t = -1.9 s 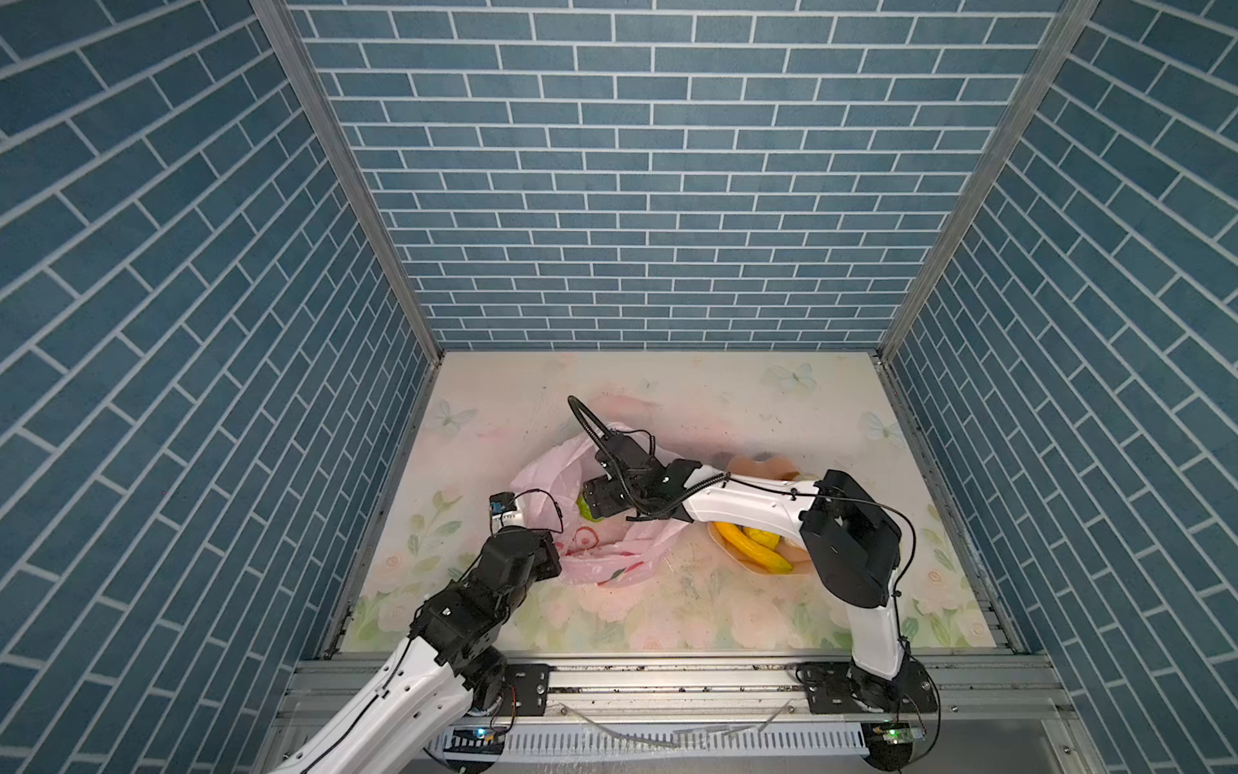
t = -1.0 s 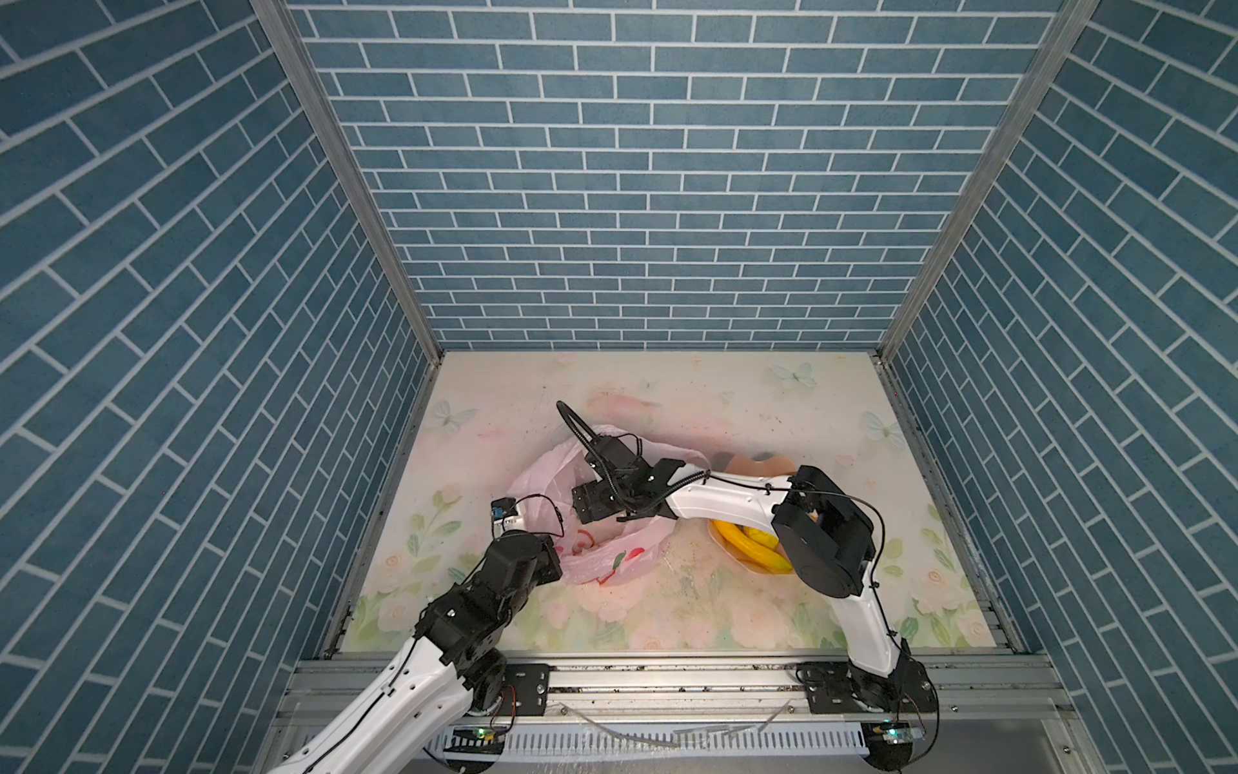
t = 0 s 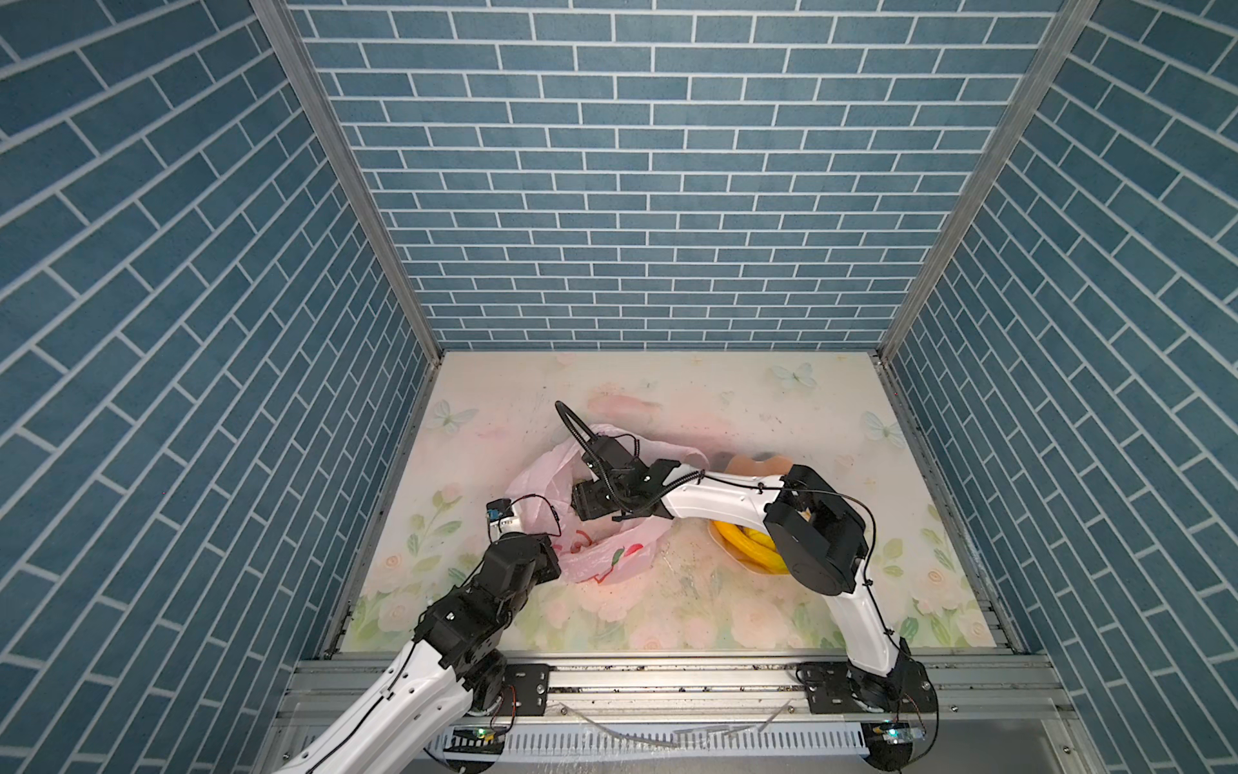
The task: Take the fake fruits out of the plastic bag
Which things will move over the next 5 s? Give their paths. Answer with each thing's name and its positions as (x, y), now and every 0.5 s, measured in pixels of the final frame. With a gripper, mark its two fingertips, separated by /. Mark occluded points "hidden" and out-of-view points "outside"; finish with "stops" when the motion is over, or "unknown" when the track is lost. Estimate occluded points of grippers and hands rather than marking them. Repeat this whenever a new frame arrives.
green bumpy fake fruit: (588, 499) (588, 499) (591, 501) (597, 495) (631, 469) (695, 450) (751, 446) (760, 448) (762, 453) (757, 461) (754, 467)
pink plastic bag: (596, 505) (589, 503) (597, 490) (602, 476) (604, 459) (611, 448) (616, 446) (613, 451) stops
robot's left gripper: (547, 537)/(548, 537) (531, 529)/(532, 528) (536, 495)/(536, 495) (540, 477)/(540, 476) (537, 457)/(537, 456) (535, 436)/(549, 432) (521, 436)/(564, 424) (507, 471)/(560, 459) (502, 494)/(555, 482) (496, 506)/(549, 493) (496, 508)/(549, 495)
robot's right gripper: (571, 503)/(598, 494) (576, 502)/(603, 493) (581, 510)/(607, 500) (585, 502)/(612, 490) (611, 480)/(638, 467) (703, 446)/(734, 441) (744, 448)/(776, 446) (757, 445)/(789, 444) (750, 452)/(780, 451) (745, 461)/(774, 461) (744, 466)/(773, 465)

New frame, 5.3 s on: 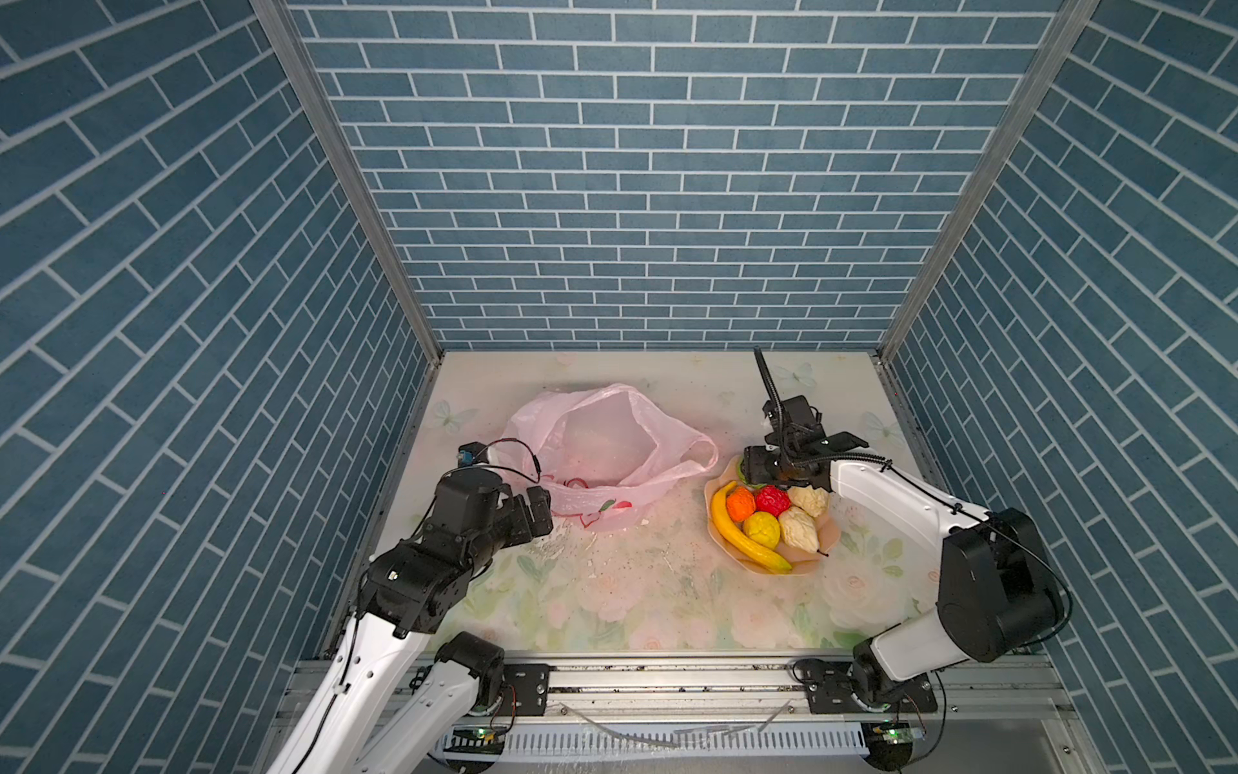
robot's left gripper: (495, 508)/(548, 495) (495, 508)/(548, 495) (494, 507)/(548, 495) (489, 497)/(544, 486) (458, 476)/(519, 465) (427, 475)/(485, 454) (411, 499)/(461, 468) (422, 497)/(470, 472) (449, 478)/(496, 463) (464, 459)/(511, 451) (476, 451)/(522, 449)
robot's right gripper: (744, 468)/(772, 468) (744, 468)/(772, 468) (740, 469)/(776, 469) (741, 471)/(783, 471) (752, 456)/(798, 458) (793, 435)/(845, 441) (838, 454)/(890, 471) (853, 462)/(905, 483) (861, 456)/(912, 479) (862, 454)/(912, 476) (849, 449)/(897, 465)

